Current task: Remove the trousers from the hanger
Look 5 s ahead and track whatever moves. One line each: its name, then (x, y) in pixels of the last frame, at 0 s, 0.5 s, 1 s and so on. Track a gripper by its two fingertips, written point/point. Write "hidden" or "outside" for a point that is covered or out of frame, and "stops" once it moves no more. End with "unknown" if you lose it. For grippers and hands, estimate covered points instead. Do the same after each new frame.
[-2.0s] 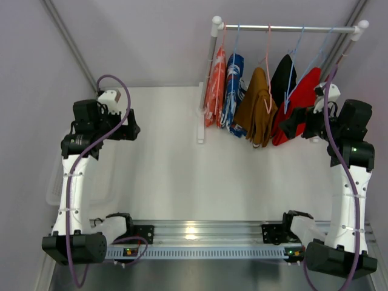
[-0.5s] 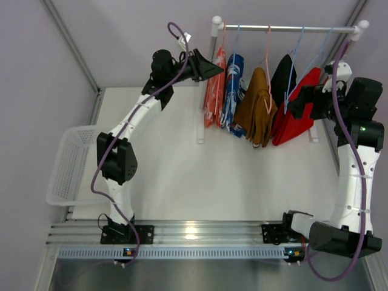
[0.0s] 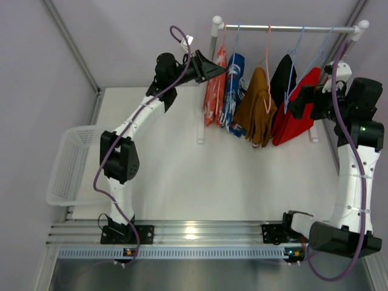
red and white tie-dye trousers: (215, 89) (215, 89) (215, 89) (215, 89) (215, 87) (216, 84) (214, 94) (205, 104) (184, 123) stops
pink wire hanger: (220, 73) (219, 73) (219, 73) (219, 73) (219, 70) (220, 64) (214, 75) (198, 91) (181, 104) (177, 103) (176, 101)
robot's left gripper: (222, 72)/(226, 70) (211, 68)/(215, 66) (212, 72)/(215, 69) (223, 82)/(225, 80) (225, 79)/(225, 79) (226, 71)/(226, 71) (217, 89)/(217, 89) (200, 106)/(200, 106) (187, 117)/(187, 117) (183, 114)/(183, 114) (184, 112)/(184, 112)
robot's right gripper: (289, 105)/(313, 101) (288, 107)/(312, 104) (288, 108)/(311, 104) (288, 108)/(311, 104) (285, 110)/(308, 107) (284, 110)/(306, 107) (282, 100)/(303, 99) (256, 93)/(274, 88) (201, 92)/(213, 86) (166, 95)/(176, 97) (158, 98)/(158, 98)

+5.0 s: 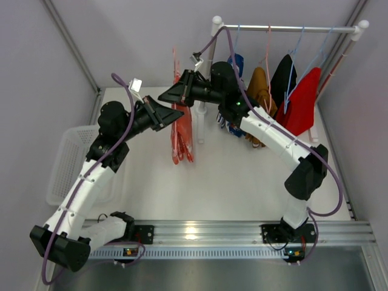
red and white tie-dye trousers: (182, 121) (183, 117) (189, 110) (184, 100) (185, 100) (187, 98) (186, 99) (183, 107) (185, 111) (190, 115) (191, 109)
pink wire hanger: (176, 101) (177, 92) (181, 83) (180, 74) (180, 74) (179, 72) (176, 74) (176, 78) (189, 73) (198, 70) (207, 63)
robot's left gripper: (183, 112)/(184, 112) (137, 112)/(156, 111) (148, 133)/(167, 142) (167, 132)/(186, 144) (168, 124)/(188, 133) (165, 117)/(186, 126) (167, 111)/(189, 121) (172, 107)/(176, 108) (166, 110)/(170, 111) (165, 105)/(168, 107) (166, 107)/(169, 109)
robot's right gripper: (158, 98)/(158, 98) (159, 85)/(160, 86) (161, 79)/(161, 79) (161, 64)/(161, 64) (160, 65)/(161, 65) (157, 66)/(157, 66) (153, 69)/(153, 69) (152, 70)/(153, 70) (174, 60)/(174, 60) (185, 63)/(185, 63) (192, 53)/(192, 53)

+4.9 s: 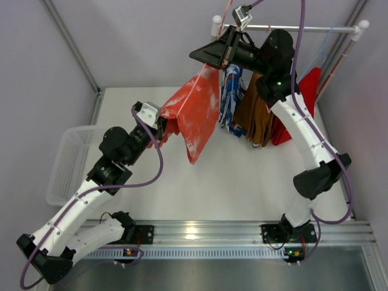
red and white tie-dye trousers: (193, 110) (184, 102) (164, 84) (122, 55) (77, 102) (52, 160) (54, 181) (73, 169) (91, 159) (94, 157) (94, 156)
pink wire hanger: (207, 62) (207, 67) (204, 82) (199, 103) (197, 102) (194, 101) (190, 104) (189, 104) (194, 99) (206, 92) (210, 91)
robot's left gripper: (166, 107)/(170, 109) (160, 85)/(164, 87) (149, 55)/(154, 57) (91, 22)/(98, 22) (48, 80)/(53, 79) (19, 165)/(22, 162) (20, 172)/(23, 168) (54, 146)/(57, 144) (86, 142)/(89, 140) (78, 117)/(101, 109) (152, 109)/(166, 123)
robot's right gripper: (191, 54)/(191, 54) (192, 61)/(192, 61) (186, 84)/(186, 84) (184, 111)/(184, 111) (183, 110)/(183, 110) (177, 110)/(177, 110) (174, 112)/(174, 112) (174, 112)/(174, 112) (178, 109)/(178, 109) (193, 105)/(193, 105) (195, 100)/(195, 100)

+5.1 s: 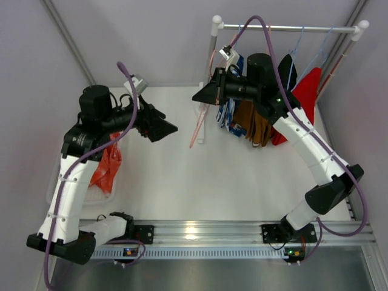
pink wire hanger: (210, 91) (206, 92) (207, 91) (210, 89) (194, 86) (187, 83) (207, 82) (218, 73) (221, 64) (220, 66) (221, 68)
robot's left gripper: (165, 116)/(177, 127) (187, 120)/(196, 127) (195, 122)/(198, 123) (198, 123)/(198, 123) (183, 117)/(183, 117) (176, 115)/(176, 115) (195, 109)/(195, 109) (204, 95)/(204, 95) (203, 83)/(203, 83) (204, 85)/(204, 85) (196, 89)/(215, 95)
robot's right gripper: (193, 98)/(193, 98) (187, 95)/(188, 95) (184, 95)/(184, 95) (182, 95)/(185, 95) (187, 95)/(197, 93) (237, 61)/(250, 60) (275, 47)/(288, 53) (279, 53)/(291, 59) (280, 58)/(291, 65) (280, 59)/(291, 66) (278, 63)/(290, 69)

